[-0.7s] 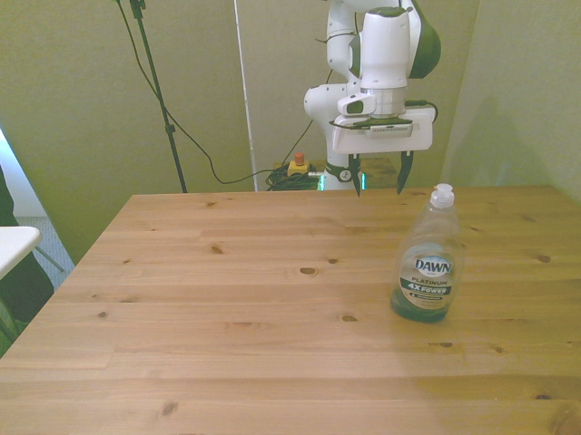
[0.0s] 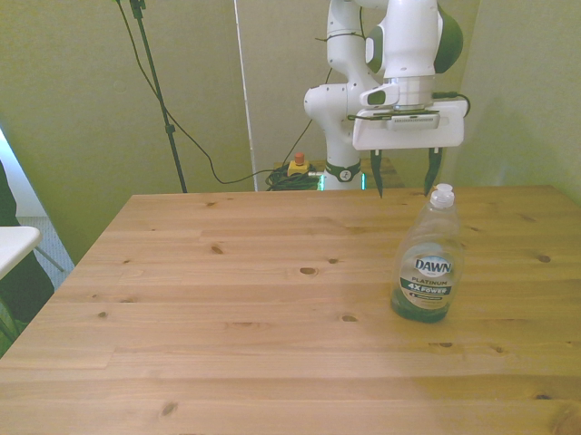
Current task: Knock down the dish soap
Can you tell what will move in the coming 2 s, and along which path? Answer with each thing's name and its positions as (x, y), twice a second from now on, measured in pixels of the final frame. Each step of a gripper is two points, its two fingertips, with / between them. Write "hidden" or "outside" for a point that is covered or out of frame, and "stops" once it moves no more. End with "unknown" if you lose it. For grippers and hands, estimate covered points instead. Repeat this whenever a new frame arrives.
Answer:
robot gripper: (381, 198)/(426, 196) (403, 216)/(451, 212) (408, 223)/(440, 221) (409, 228)/(422, 228) (424, 247)/(428, 247)

